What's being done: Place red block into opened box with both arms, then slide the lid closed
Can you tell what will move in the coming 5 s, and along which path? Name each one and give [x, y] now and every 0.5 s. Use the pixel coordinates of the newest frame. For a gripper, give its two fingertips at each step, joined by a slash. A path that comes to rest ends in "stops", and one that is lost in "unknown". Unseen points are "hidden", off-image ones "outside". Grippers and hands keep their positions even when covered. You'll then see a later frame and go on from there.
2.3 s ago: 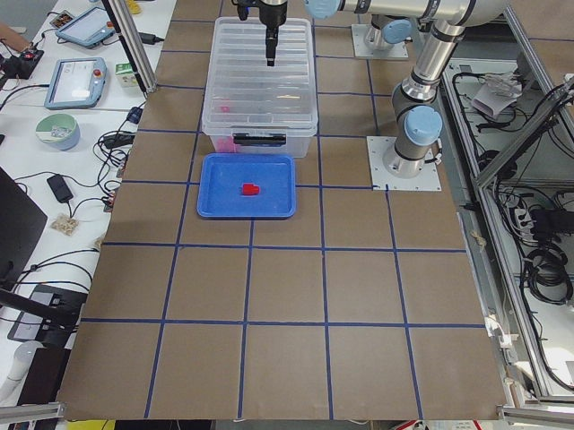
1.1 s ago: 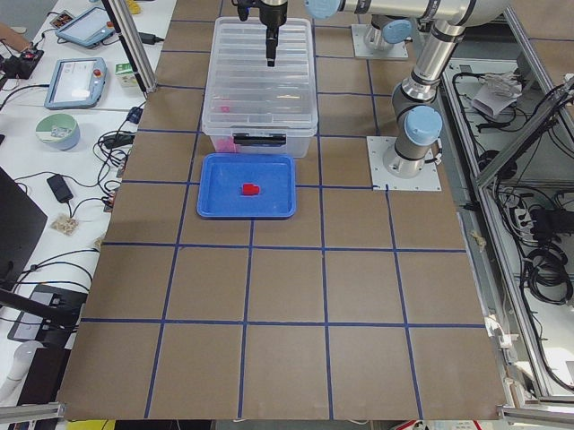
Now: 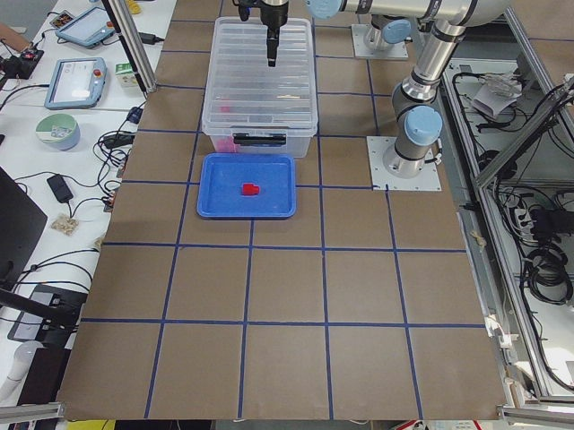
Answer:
red block: [250, 189] [250, 189] [250, 189] [250, 189] [250, 189] [250, 189] [250, 189] [250, 189] [250, 190] [248, 192] [237, 170]
clear ribbed plastic lid: [261, 72] [261, 66] [262, 60] [263, 52] [263, 44] [264, 37] stops
black two-finger gripper: [272, 66]/[272, 58] [272, 67]/[272, 59] [272, 67]/[273, 59] [268, 83]/[268, 74] [259, 117]/[259, 108] [247, 165]/[247, 154] [246, 182]/[246, 171] [246, 196]/[247, 185] [247, 200]/[248, 190] [248, 196]/[248, 190] [236, 175]/[236, 168]

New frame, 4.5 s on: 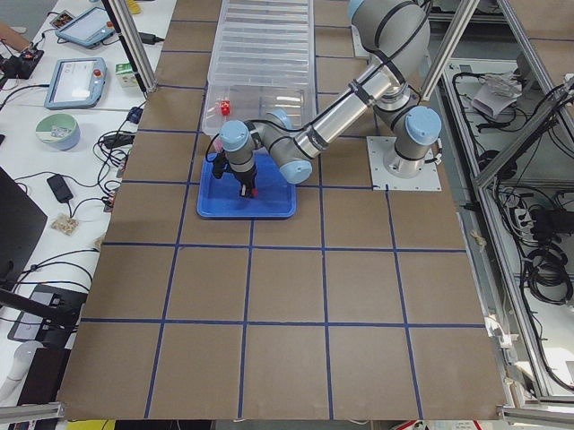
red block: [248, 192] [236, 168] [246, 126] [257, 107] [266, 118] [270, 124] hidden hidden hidden hidden hidden
black two-finger gripper: [248, 196]/[248, 190] [235, 173]/[236, 166] [246, 131]/[246, 124] [257, 111]/[257, 105] [266, 121]/[266, 116] [269, 128]/[269, 121] [268, 128]/[268, 121] [267, 129]/[267, 120] [267, 106]/[267, 97] [267, 80]/[267, 72] [268, 64]/[268, 56]

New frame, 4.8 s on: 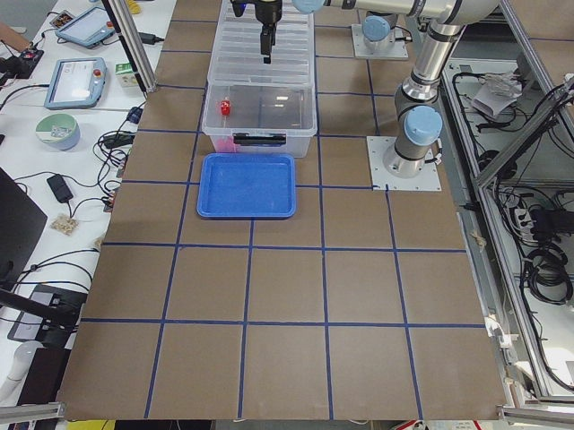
clear ribbed plastic lid: [264, 36] [264, 36] [264, 36] [263, 45] [262, 54] [261, 64] [261, 67] stops

